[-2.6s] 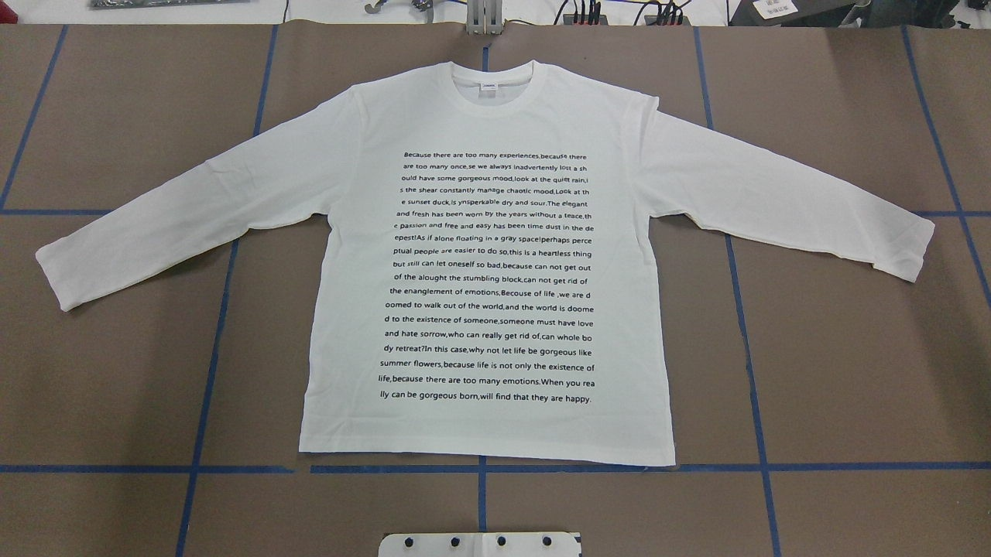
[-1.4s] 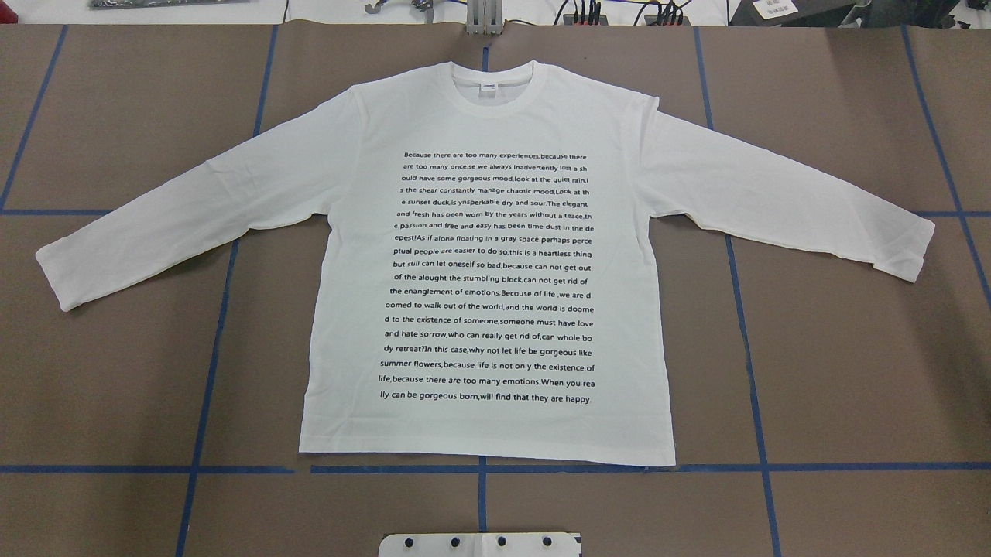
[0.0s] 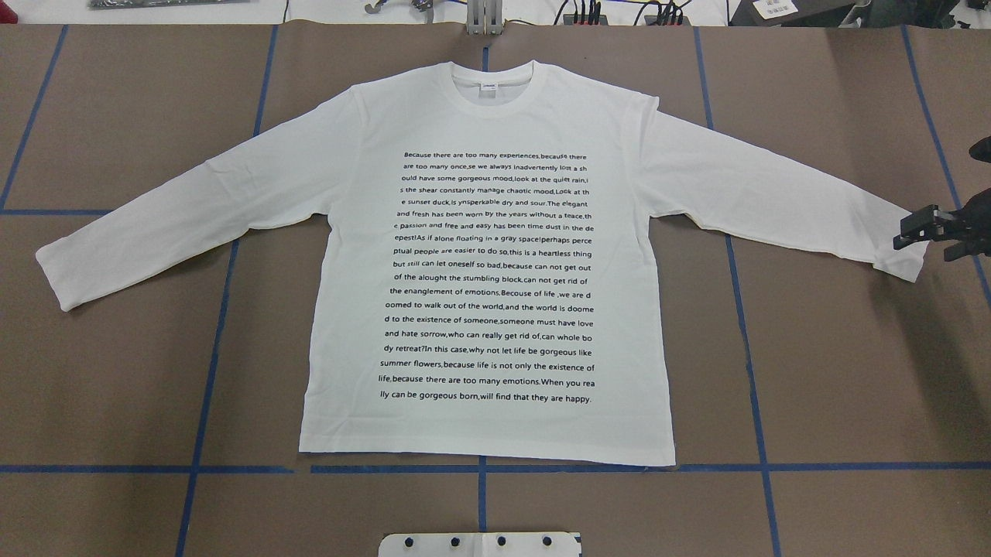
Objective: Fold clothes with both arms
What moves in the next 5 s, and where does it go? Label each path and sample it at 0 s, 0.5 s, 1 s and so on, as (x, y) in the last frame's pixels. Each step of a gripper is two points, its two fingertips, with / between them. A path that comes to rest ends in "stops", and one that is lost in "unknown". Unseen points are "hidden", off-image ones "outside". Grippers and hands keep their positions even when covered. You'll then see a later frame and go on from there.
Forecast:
white long-sleeve shirt: (486, 255) (486, 255) (486, 255) (486, 255) (486, 255) (481, 255) (468, 257) (454, 260) (444, 261) stops
robot's right gripper: (896, 245)/(944, 255) (891, 253)/(936, 266) (896, 259)/(935, 270) (908, 267)/(923, 271) (914, 262)/(914, 262) (867, 211)/(867, 211) (706, 165)/(706, 165) (498, 148)/(499, 148) (407, 179)/(407, 179) (375, 205)/(375, 205) (351, 218)/(351, 218)

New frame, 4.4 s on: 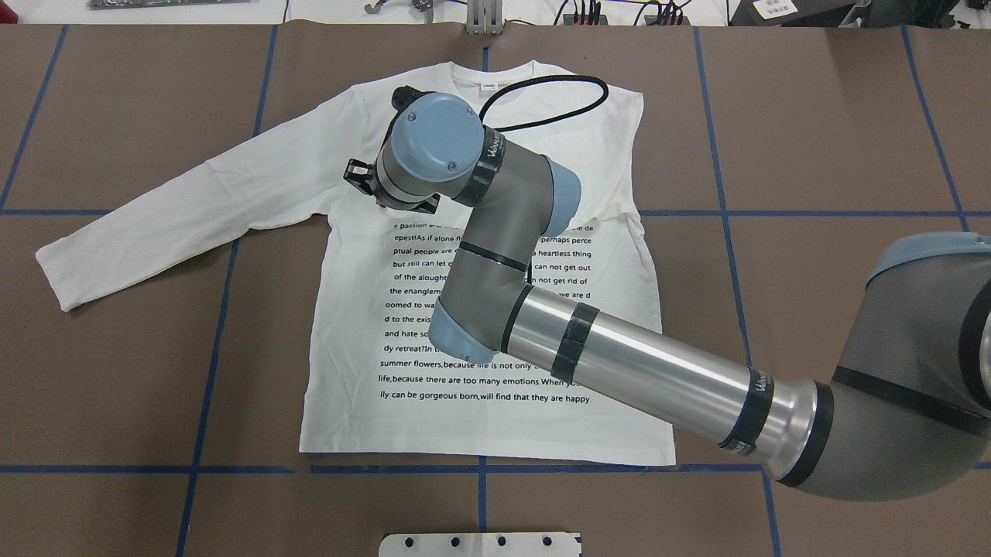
robot's left gripper: outside outside outside outside outside outside outside/(1, 235) (12, 270)/(63, 263) (44, 291)/(88, 285) (54, 301)/(92, 296) (51, 300)/(87, 296)
robot's right gripper: (383, 199)/(383, 199) (357, 216)/(357, 216) (344, 219)/(344, 219) (338, 217)/(344, 219) (310, 207)/(361, 224) (451, 180)/(506, 205) (650, 139)/(705, 167) (810, 143)/(869, 161) (854, 158)/(914, 172) stops

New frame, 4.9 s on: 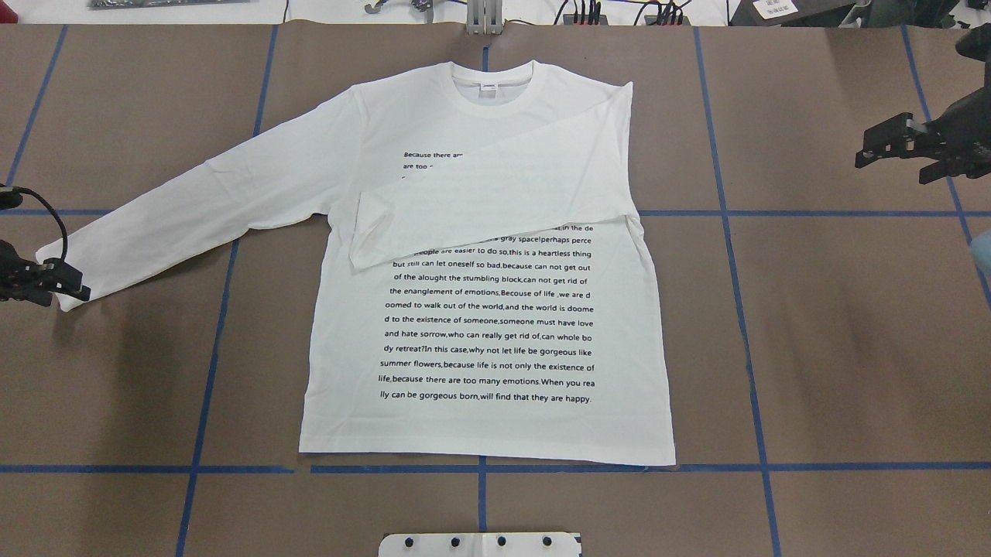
white long-sleeve shirt: (441, 263) (441, 263) (441, 263) (441, 263) (441, 263) (441, 263) (441, 263) (441, 263) (442, 263) (444, 263) (461, 264)
robot's left gripper: (52, 300)/(88, 296) (54, 301)/(84, 297) (72, 298)/(74, 298) (73, 297)/(74, 297) (50, 307)/(78, 302) (53, 308)/(80, 303) (52, 310)/(79, 306) (54, 310)/(79, 306) (61, 309)/(74, 307) (91, 289)/(92, 289) (221, 194)/(222, 194)

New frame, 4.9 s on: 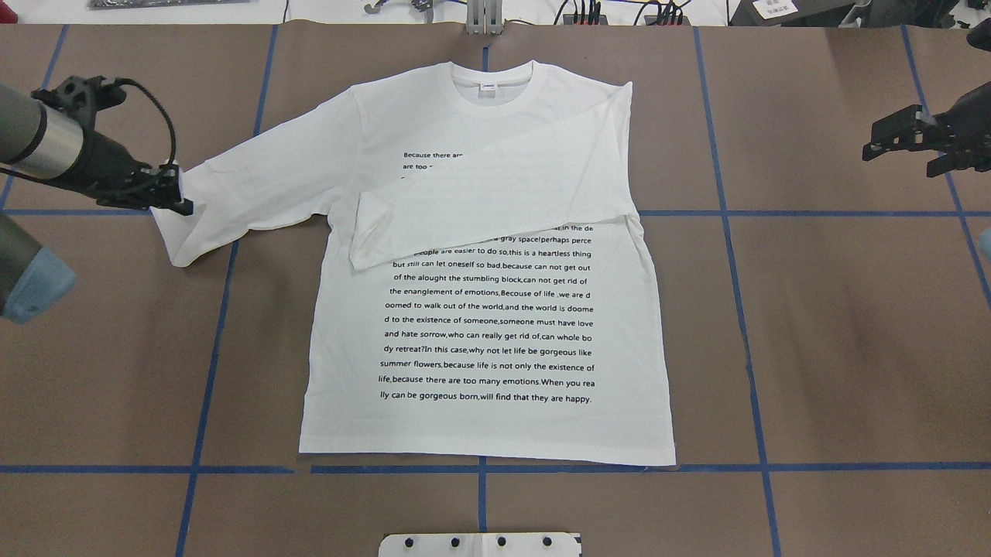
white long-sleeve shirt: (458, 263) (475, 266) (481, 268) (486, 270) stops
robot's left gripper: (193, 211)/(193, 211) (368, 167)/(368, 167) (521, 188)/(521, 188) (576, 222)/(577, 222) (604, 243)/(604, 243) (600, 248)/(614, 245) (556, 252)/(613, 244) (438, 237)/(497, 239) (353, 207)/(410, 208) (314, 210)/(369, 207) (309, 218)/(364, 211)
robot's right gripper: (866, 155)/(926, 170) (872, 155)/(932, 170) (878, 154)/(938, 170) (893, 154)/(954, 168) (898, 155)/(959, 169) (898, 155)/(959, 169) (892, 155)/(952, 169) (842, 183)/(901, 203) (719, 268)/(777, 297) (643, 368)/(694, 404) (648, 420)/(695, 457)

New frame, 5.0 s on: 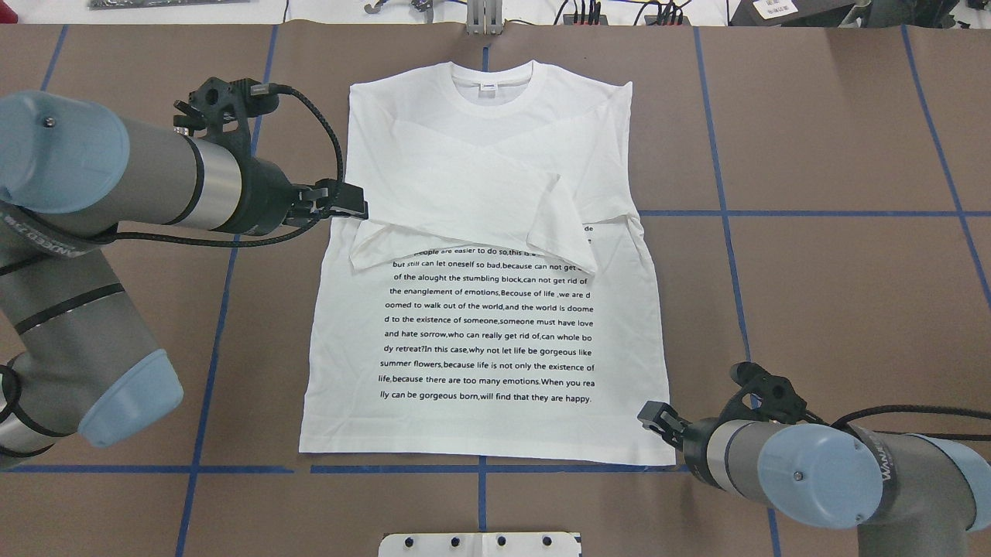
robot's left gripper: (309, 218)/(364, 211) (308, 220)/(363, 213) (304, 222)/(359, 215) (303, 222)/(358, 215) (302, 222)/(357, 215) (295, 228)/(350, 220) (298, 300)/(351, 279) (296, 443)/(347, 417) (295, 473)/(339, 450) (295, 458)/(334, 439) (296, 454)/(330, 437)
robot's right gripper: (649, 422)/(696, 459) (648, 438)/(691, 471) (644, 450)/(683, 479) (646, 454)/(680, 479) (649, 456)/(676, 476) (661, 464)/(661, 464) (660, 459)/(660, 459) (662, 455)/(662, 455) (664, 450)/(664, 450) stops

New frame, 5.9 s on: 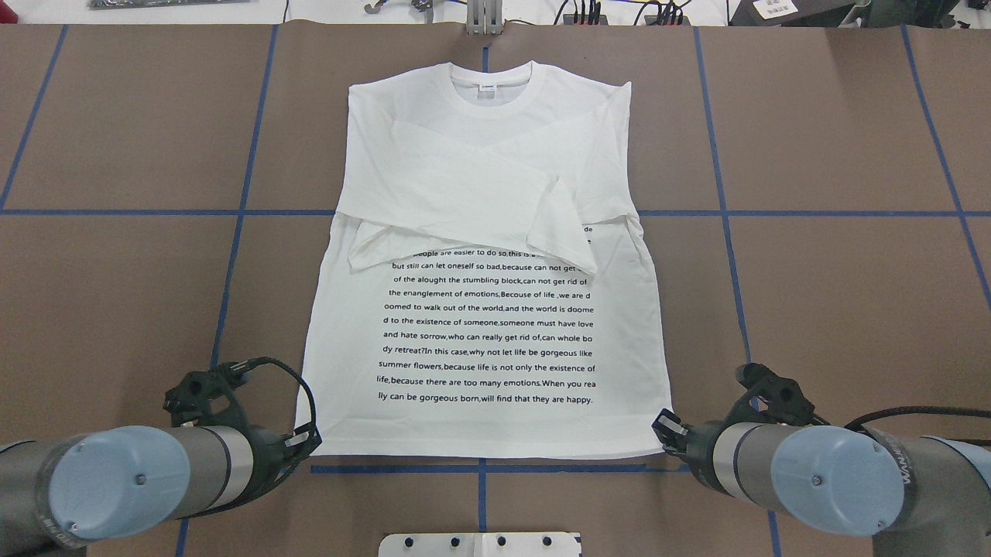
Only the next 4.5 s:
white long-sleeve shirt: (488, 272) (481, 287) (481, 282) (482, 252) (482, 217) (482, 195) (482, 187) (477, 184) (469, 179) (469, 179)
robot's left gripper: (304, 449)/(306, 449) (296, 469)/(298, 468) (316, 440)/(317, 439) (343, 343)/(344, 342) (342, 242)/(343, 241) (326, 159)/(328, 159) (327, 140)/(328, 140) (315, 118)/(316, 118) (307, 115)/(308, 115) (307, 112)/(311, 110)
robot's right gripper: (668, 444)/(668, 444) (692, 459)/(692, 459) (697, 425)/(697, 425) (656, 319)/(656, 319) (640, 192)/(640, 192) (636, 107)/(636, 107) (629, 93)/(629, 93) (629, 91)/(629, 91) (619, 92)/(619, 92) (613, 96)/(616, 98)

